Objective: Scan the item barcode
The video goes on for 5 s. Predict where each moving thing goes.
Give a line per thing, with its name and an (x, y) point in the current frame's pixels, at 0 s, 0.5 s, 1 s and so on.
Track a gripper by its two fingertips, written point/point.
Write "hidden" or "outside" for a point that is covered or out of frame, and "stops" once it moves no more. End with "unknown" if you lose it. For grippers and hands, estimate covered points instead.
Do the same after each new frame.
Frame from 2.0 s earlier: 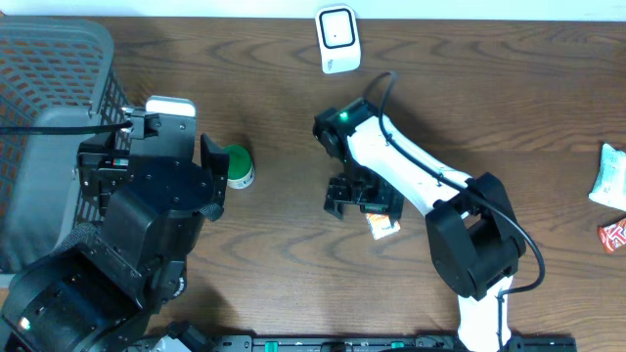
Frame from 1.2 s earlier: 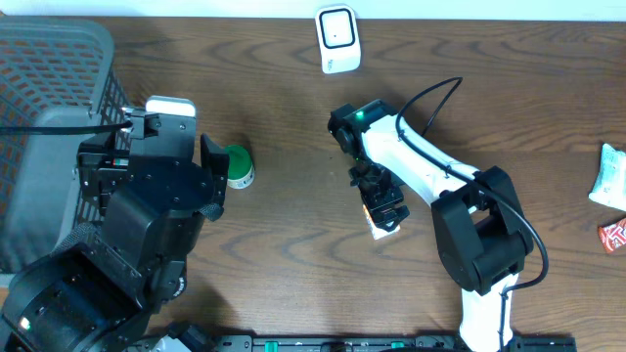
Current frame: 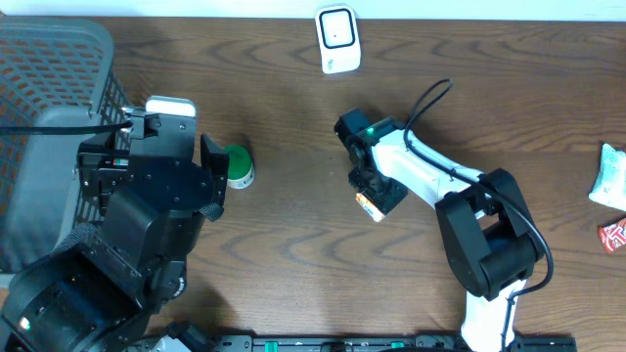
small orange packet: (375, 203) (380, 191) stops
robot's right gripper: (370, 189)/(389, 206) (361, 180)/(404, 186) (343, 149)/(389, 151) (344, 153)/(390, 155) (347, 154)/(392, 156) (362, 162)/(378, 163) (376, 177)/(376, 177) (381, 187)/(384, 188) (379, 192)/(393, 195) (365, 161)/(412, 177) (359, 174)/(402, 190)

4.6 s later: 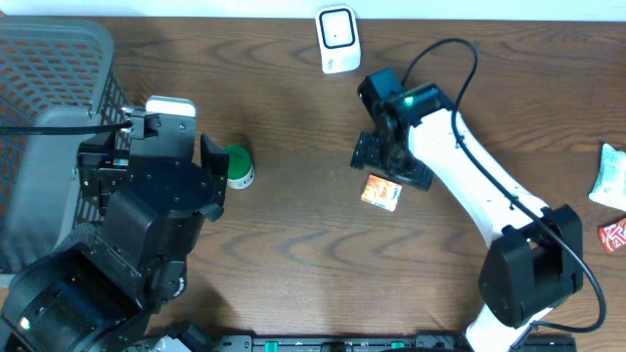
small orange packet: (381, 193) (381, 193) (381, 193) (383, 191) (384, 189) (390, 167) (396, 131) (394, 120) (384, 67) hidden hidden
robot's right gripper: (366, 167)/(412, 183) (358, 174)/(401, 190) (353, 181)/(395, 197) (368, 186)/(403, 198) (373, 188)/(395, 194) (382, 159)/(402, 163) (391, 130)/(411, 133) (382, 108)/(403, 110) (375, 53)/(397, 53) (364, 30)/(384, 29) (345, 9)/(363, 8)

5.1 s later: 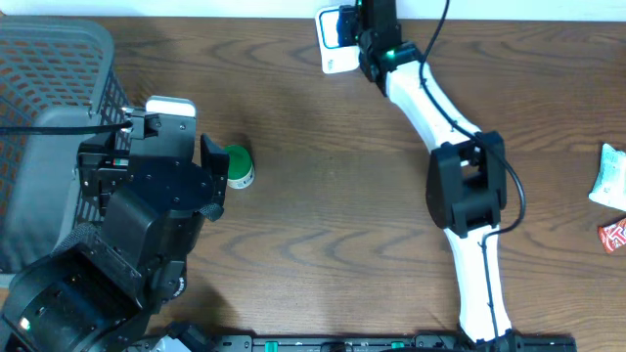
small orange packet: hidden hidden hidden hidden (481, 104) (520, 140) (578, 196) (585, 202) hidden hidden (585, 202)
robot's right gripper: (341, 10)/(358, 9) (332, 15)/(349, 14) (334, 5)/(350, 5) (340, 21)/(355, 20) (432, 65)/(449, 65) (550, 121)/(568, 127) (580, 185)/(593, 195) (587, 166)/(624, 202) (548, 119)/(583, 156) (451, 100)/(493, 124) (377, 150)/(419, 162)

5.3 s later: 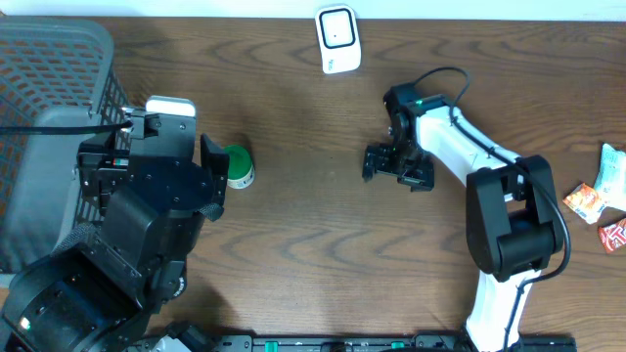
white jar with green lid: (236, 166) (236, 166) (236, 166) (236, 166) (236, 166) (236, 166) (236, 166) (235, 167) (234, 169) (253, 172) (285, 176)
robot's left gripper: (119, 130)/(201, 139) (118, 134)/(199, 143) (109, 159)/(186, 175) (141, 149)/(216, 167) (167, 138)/(223, 147) (195, 137)/(247, 134) (212, 157)/(258, 153) (214, 181)/(254, 176) (217, 182)/(248, 177) (236, 184)/(266, 180) (301, 184)/(331, 184)
robot's right gripper: (366, 179)/(408, 189) (336, 180)/(379, 185) (319, 181)/(361, 182) (310, 150)/(355, 148) (343, 142)/(388, 150) (360, 151)/(406, 159) (360, 152)/(407, 159) (360, 152)/(407, 159) (361, 152)/(408, 159) (414, 121)/(462, 134) (440, 118)/(489, 136)

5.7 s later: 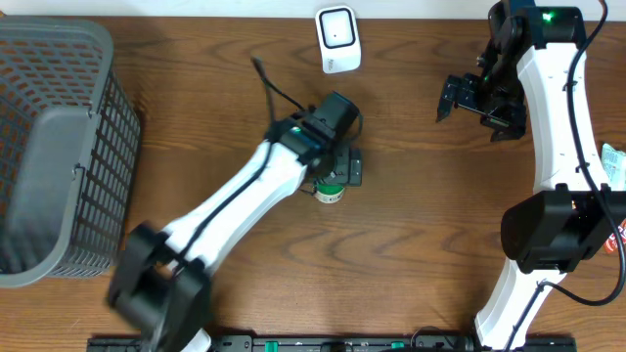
white jar with green lid: (330, 181) (330, 181) (330, 181) (326, 176) (334, 168) (351, 164) (361, 166) (365, 166) (368, 165) (371, 165) (375, 169)
robot's left gripper: (305, 170)/(352, 172) (207, 139)/(271, 135) (113, 176)/(186, 162) (108, 180)/(180, 162) (102, 183)/(175, 165) (100, 184)/(173, 165) (93, 187)/(166, 166) (92, 187)/(166, 166) (94, 186)/(167, 165) (93, 191)/(167, 171) (92, 194)/(166, 174)
robot's right gripper: (439, 119)/(488, 137) (373, 123)/(421, 138) (323, 167)/(369, 182) (306, 170)/(351, 180) (312, 172)/(358, 181) (330, 163)/(374, 176) (335, 162)/(380, 175) (359, 164)/(405, 159) (360, 158)/(403, 144) (354, 180)/(394, 166) (359, 172)/(385, 165)

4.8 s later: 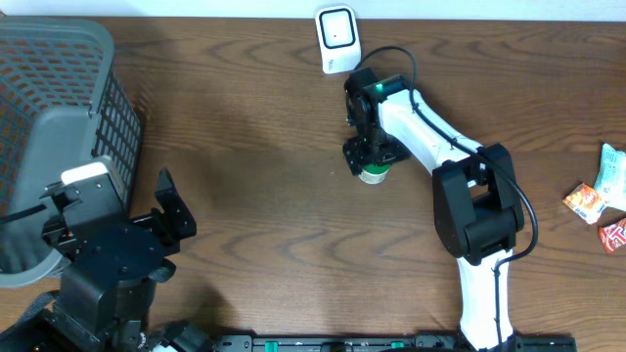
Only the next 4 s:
white jar with green lid: (373, 164) (379, 176) (363, 135) hidden hidden hidden hidden hidden hidden
robot's right gripper: (357, 173)/(387, 163) (364, 184)/(390, 176) (345, 140)/(372, 133) (333, 86)/(361, 79) (321, 36)/(349, 30) (322, 15)/(349, 8) (326, 13)/(353, 8) (325, 25)/(352, 19) (393, 50)/(426, 47)

